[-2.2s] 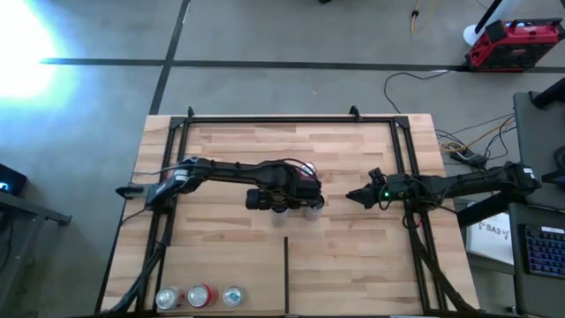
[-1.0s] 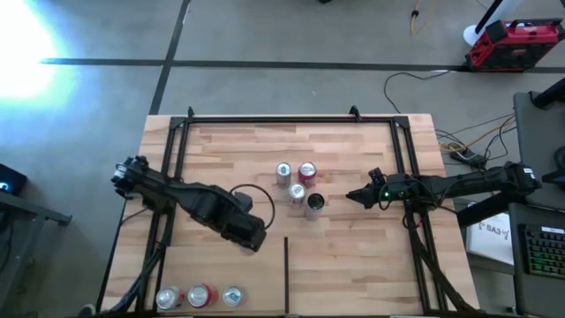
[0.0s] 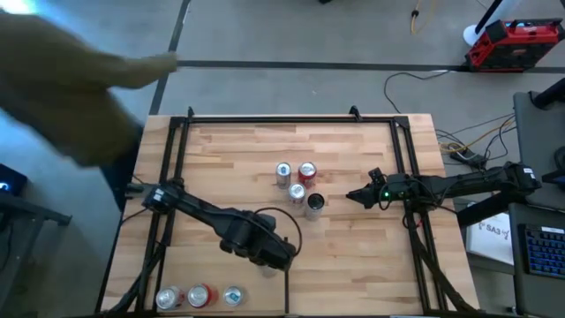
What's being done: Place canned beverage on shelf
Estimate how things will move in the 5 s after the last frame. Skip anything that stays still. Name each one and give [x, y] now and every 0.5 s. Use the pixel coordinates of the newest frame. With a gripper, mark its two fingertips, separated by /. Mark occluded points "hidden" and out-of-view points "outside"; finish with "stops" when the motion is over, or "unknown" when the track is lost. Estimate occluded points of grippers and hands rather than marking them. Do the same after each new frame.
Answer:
slim can with black lid: [267, 266] [262, 276] hidden hidden hidden hidden hidden hidden hidden hidden hidden
robot's left gripper: [256, 254]/[272, 260] [252, 263]/[268, 270] [249, 273]/[263, 283] [256, 277]/[270, 287] [253, 282]/[268, 291] [253, 282]/[268, 292] [253, 284]/[269, 293] [253, 282]/[270, 293] [252, 275]/[269, 285] [249, 278]/[266, 288] [251, 280]/[267, 290]

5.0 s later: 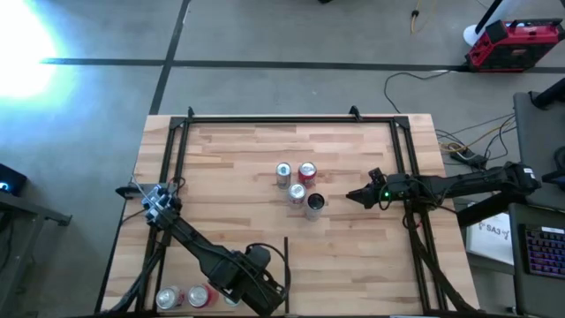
robot's left gripper: [251, 280]/[267, 290] [249, 280]/[270, 293] [250, 285]/[272, 297] [253, 287]/[269, 296] [253, 291]/[270, 301] [251, 291]/[269, 302] [251, 289]/[272, 302] [250, 273]/[273, 286] [269, 227]/[292, 238] [277, 193]/[300, 200] [281, 188]/[304, 191]

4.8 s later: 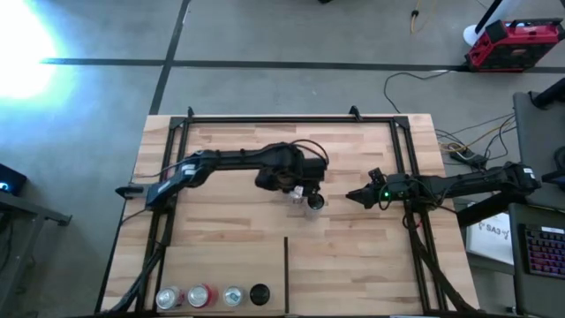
silver soda can: [297, 195] [297, 195] [297, 195] [295, 195] [288, 197] [277, 203] hidden hidden hidden hidden [173, 267]
robot's left gripper: [279, 189]/[302, 193] [284, 188]/[307, 189] [284, 190]/[306, 190] [284, 191]/[304, 190] [279, 195]/[295, 195] [269, 201]/[287, 201] [211, 229]/[230, 224] [168, 248]/[188, 244] [160, 258]/[180, 255] [159, 264]/[180, 260] [159, 266]/[180, 262]

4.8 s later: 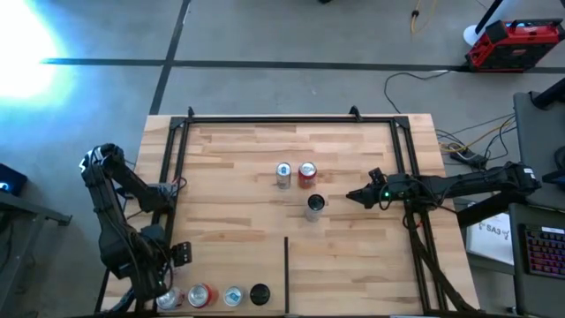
robot's left gripper: [159, 265]/[180, 261] [159, 266]/[180, 262] [160, 266]/[180, 262] [158, 265]/[182, 260] [164, 250]/[187, 251] [215, 223]/[235, 231] [261, 184]/[280, 193] [286, 176]/[304, 186] [303, 160]/[317, 174] [302, 160]/[316, 173] [303, 166]/[313, 176]

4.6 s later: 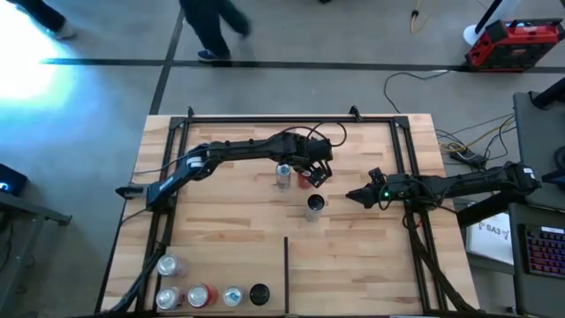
red soda can: [305, 176] [305, 176] [304, 176] [304, 177] [303, 178] [302, 170] [286, 156] [266, 153] [244, 174] [218, 205] [207, 225]
robot's left gripper: [302, 160]/[315, 173] [303, 166]/[312, 176] [303, 163]/[312, 173] [300, 164]/[312, 176] [299, 169]/[312, 182] [299, 168]/[309, 179] [283, 145]/[295, 154] [266, 141]/[279, 149] [239, 162]/[253, 168] [211, 192]/[219, 205] [200, 214]/[201, 231]

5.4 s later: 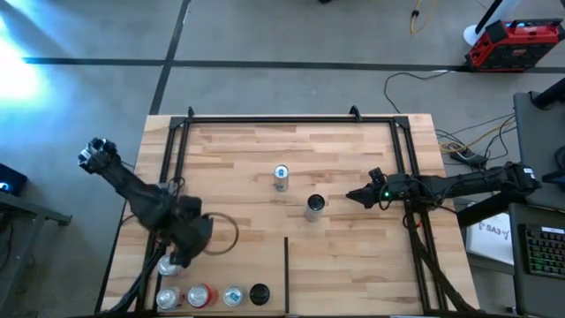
red soda can: hidden [191, 259] [196, 264] [200, 265] stops
robot's left gripper: [199, 226]/[196, 247] [194, 246]/[184, 266] [198, 253]/[186, 272] [204, 254]/[190, 273] [208, 254]/[195, 272] [210, 255]/[197, 272] [210, 253]/[198, 271] [209, 252]/[196, 273] [207, 254]/[192, 274] [205, 253]/[190, 274] [204, 250]/[188, 271]

